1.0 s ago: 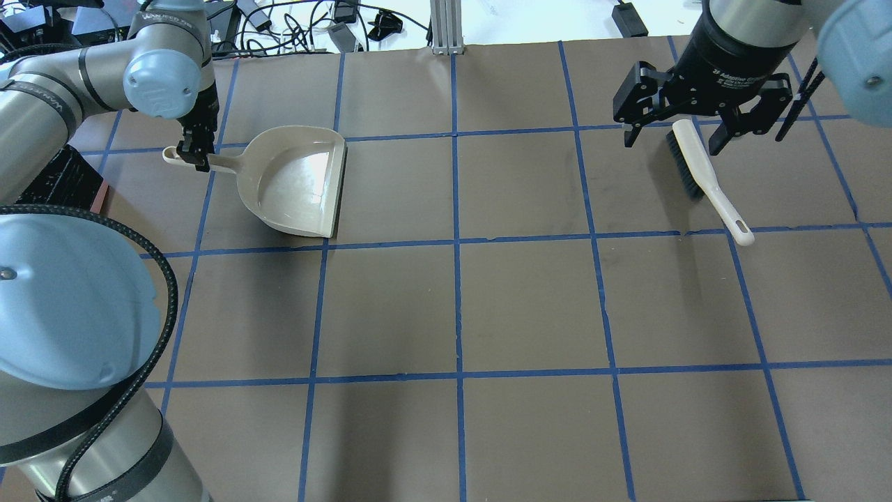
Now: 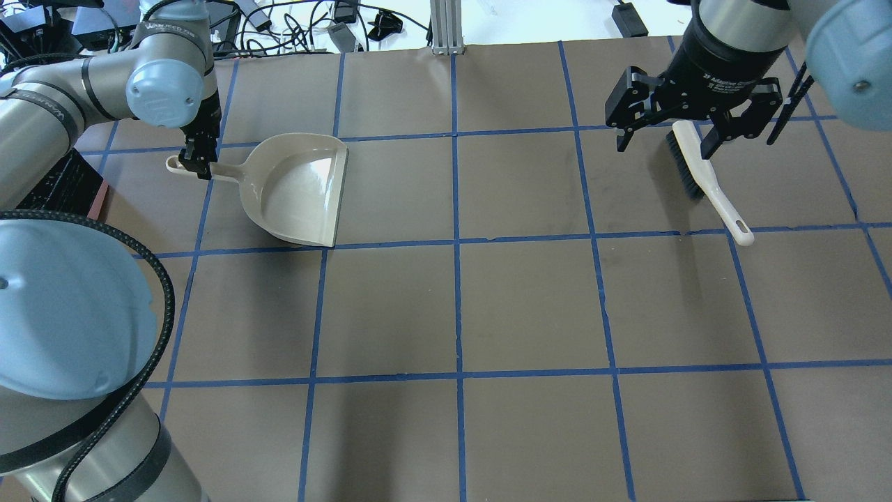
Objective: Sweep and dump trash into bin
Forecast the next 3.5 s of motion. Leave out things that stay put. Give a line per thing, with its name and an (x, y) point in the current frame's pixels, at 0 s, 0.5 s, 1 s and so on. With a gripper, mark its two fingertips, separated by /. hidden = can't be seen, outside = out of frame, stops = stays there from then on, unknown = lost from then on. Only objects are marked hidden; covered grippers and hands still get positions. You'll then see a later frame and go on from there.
robot's left gripper: (205, 179)/(210, 165) (201, 179)/(210, 153) (168, 142)/(182, 101) (136, 80)/(169, 41) (127, 66)/(179, 42) (151, 85)/(213, 79) (190, 111)/(251, 116) (233, 125)/(295, 134)

